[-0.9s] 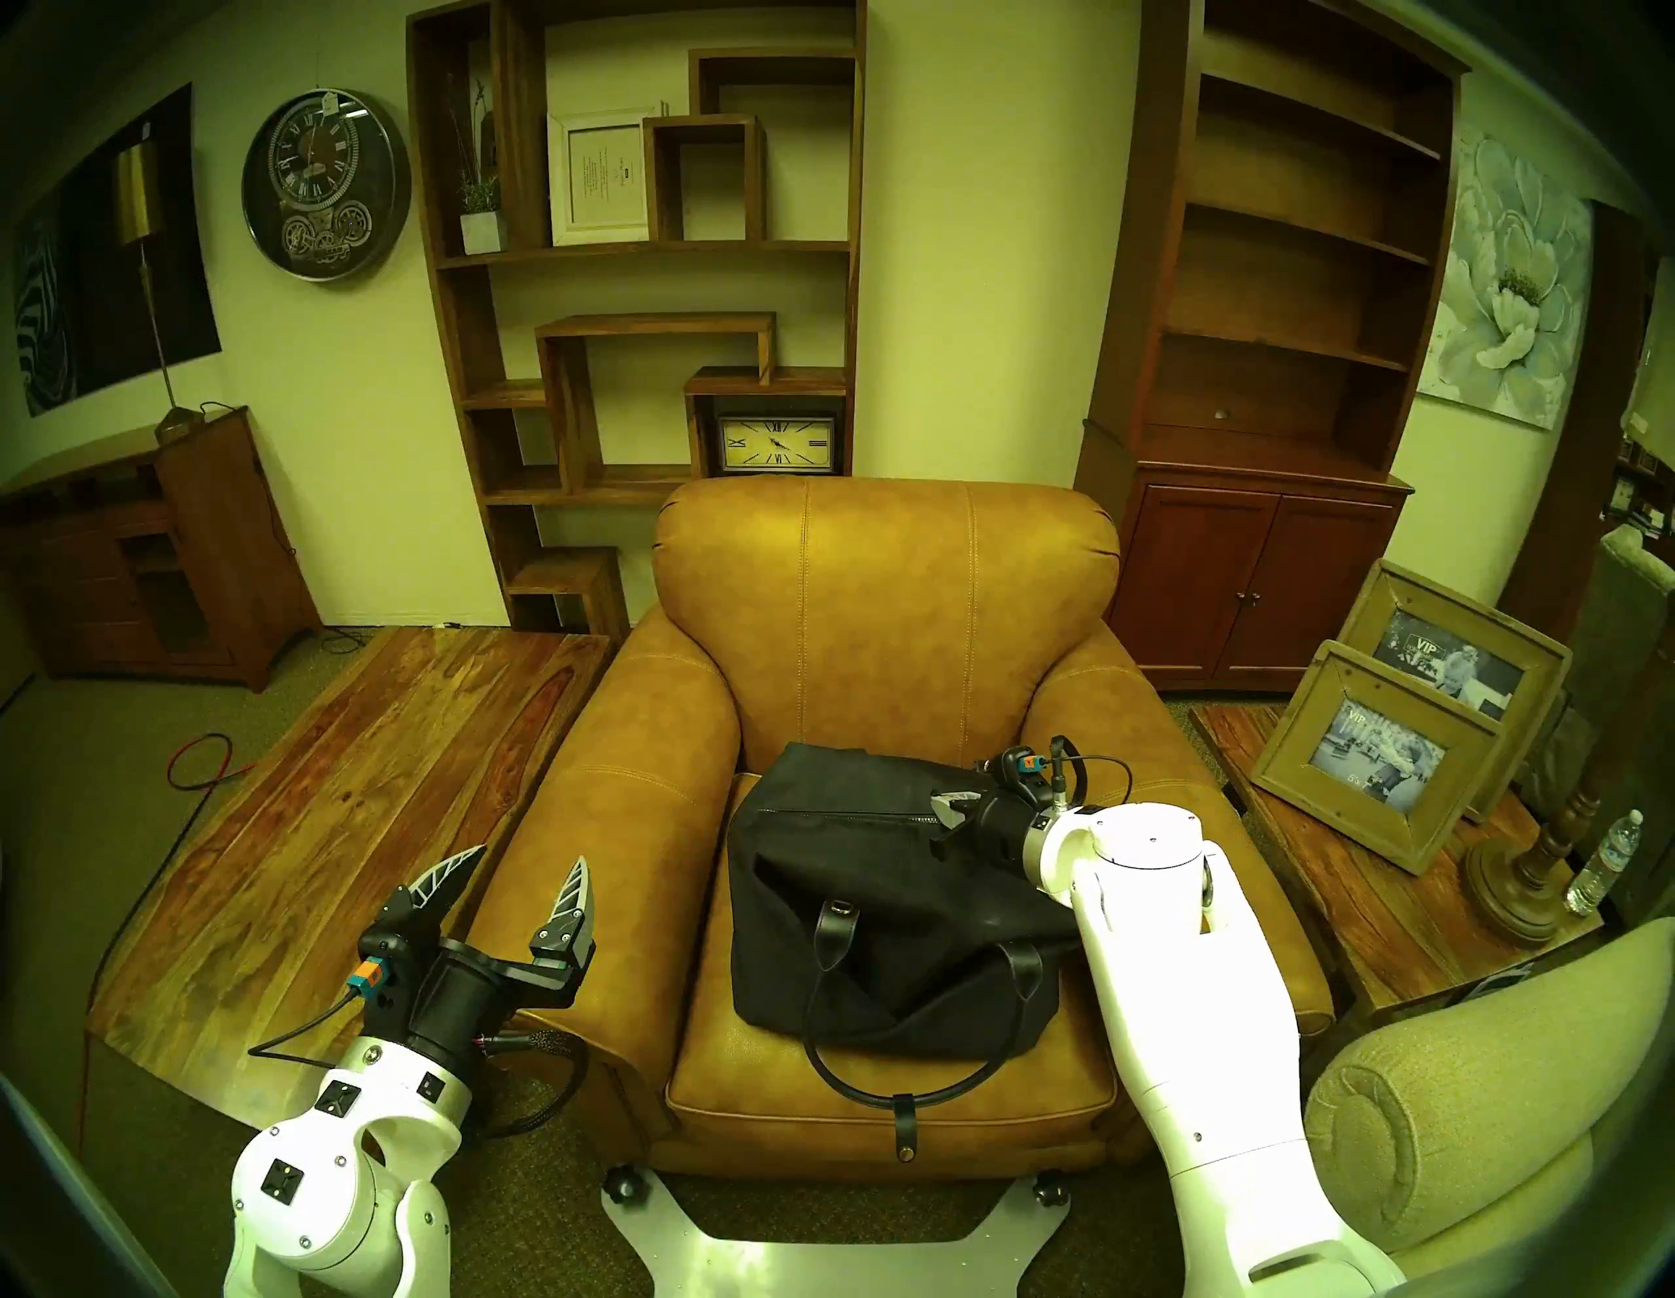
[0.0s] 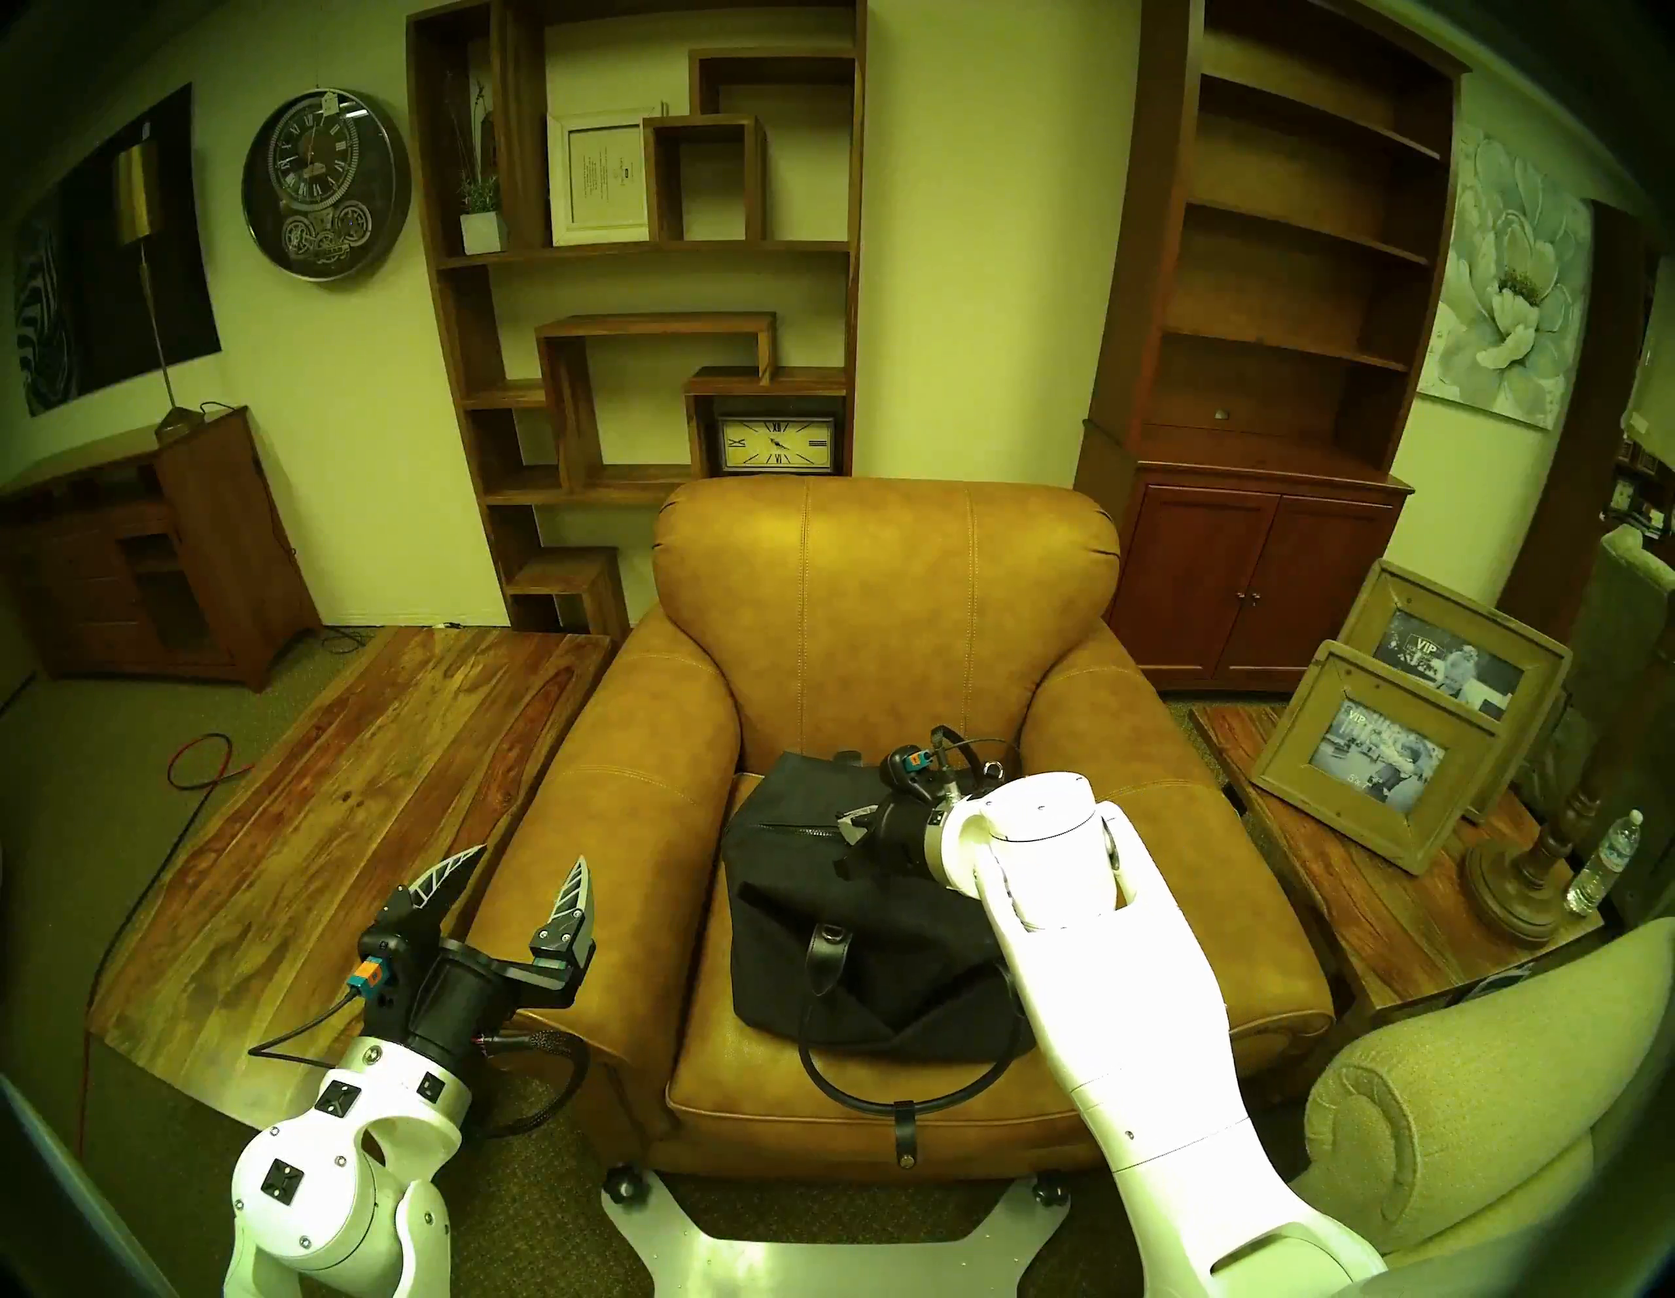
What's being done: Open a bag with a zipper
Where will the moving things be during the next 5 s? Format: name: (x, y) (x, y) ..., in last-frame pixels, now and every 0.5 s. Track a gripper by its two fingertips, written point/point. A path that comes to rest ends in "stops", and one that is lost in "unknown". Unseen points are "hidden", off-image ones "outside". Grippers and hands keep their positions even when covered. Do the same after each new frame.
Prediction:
robot's right gripper: (839, 822)/(837, 823) (788, 827)/(786, 828) (746, 842)/(744, 843) (725, 833)/(723, 835) (703, 841)/(701, 843) (688, 847)/(685, 849) (680, 853)/(679, 855) (673, 871)/(672, 873) (673, 886)/(672, 889) (656, 874)/(648, 892) (737, 707)/(694, 751)

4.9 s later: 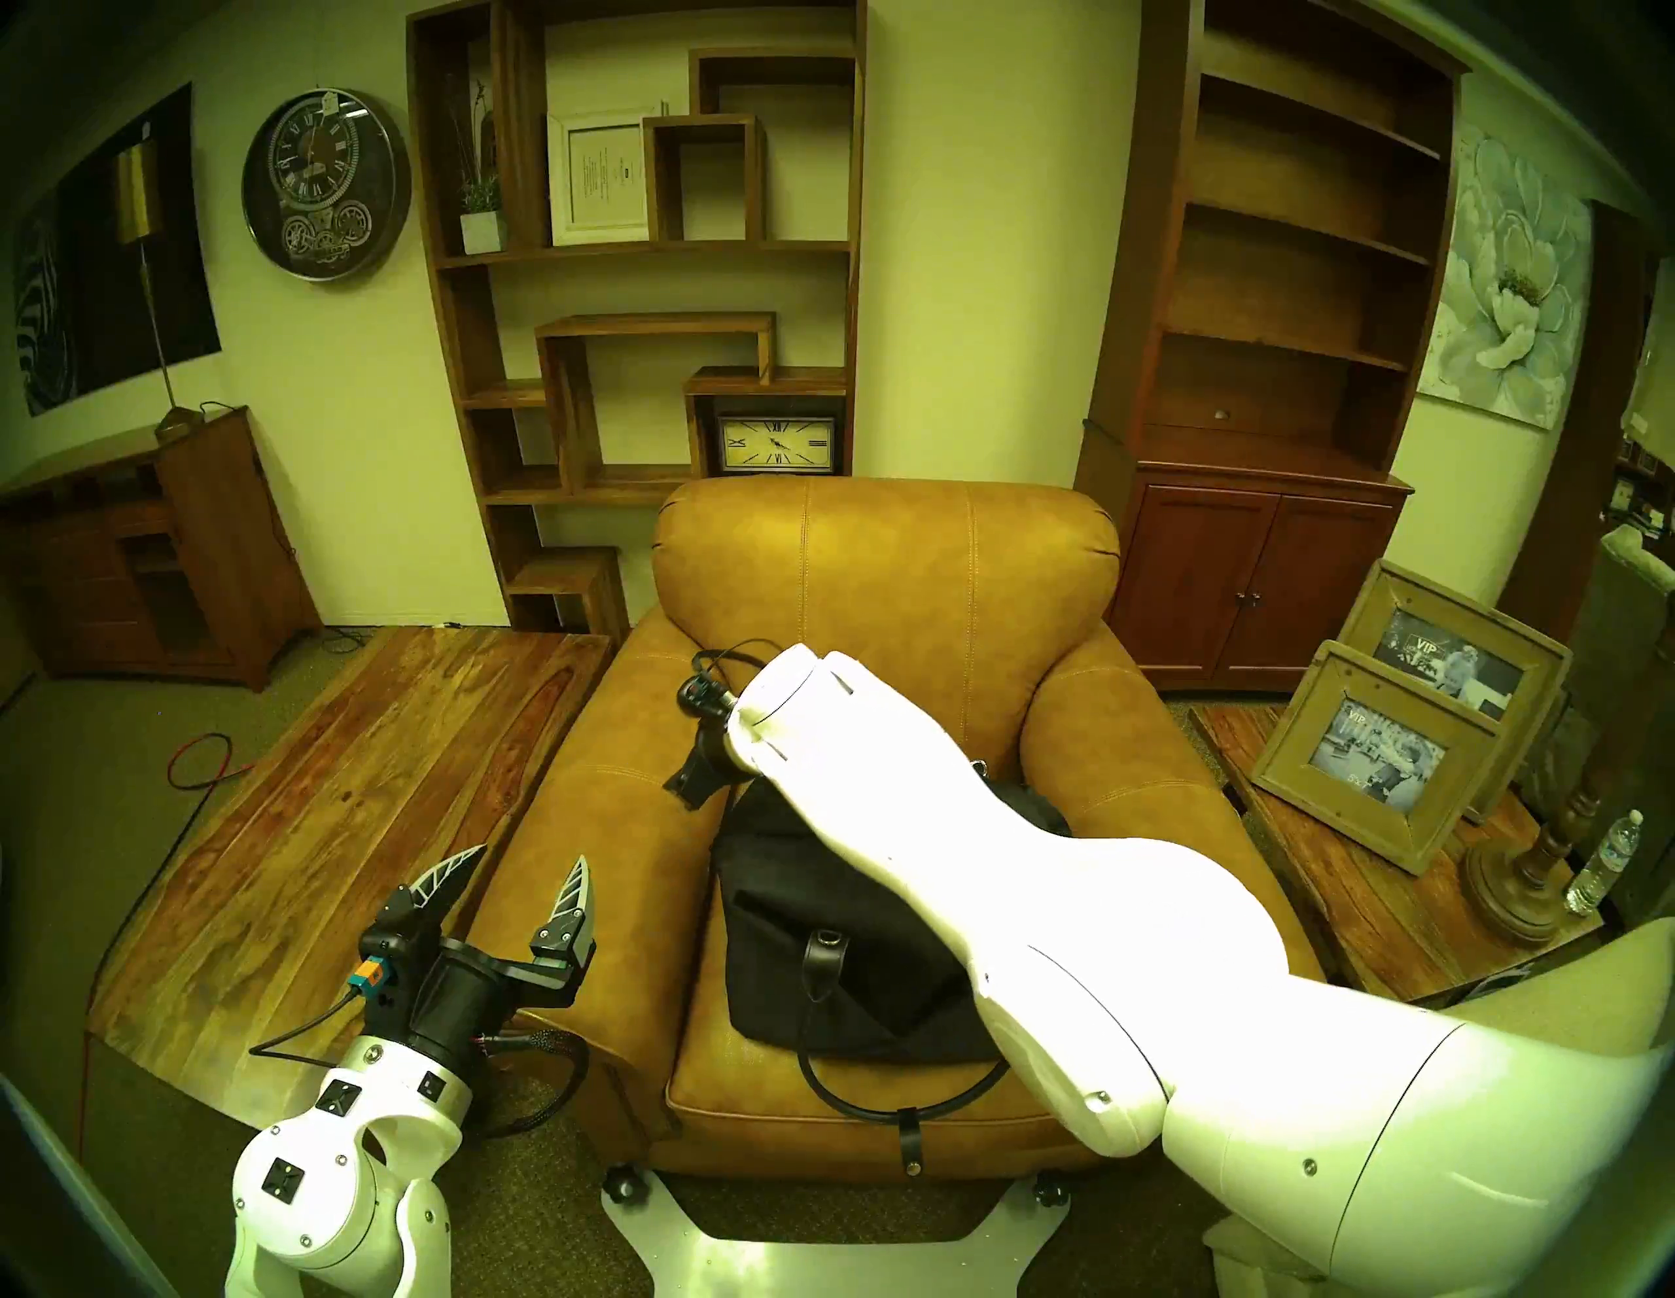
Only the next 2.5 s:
robot's right gripper: (711, 739)/(672, 786) (822, 654)/(772, 684) (852, 744)/(799, 764) (875, 760)/(821, 772) (925, 774)/(869, 778) (963, 762)/(907, 760)

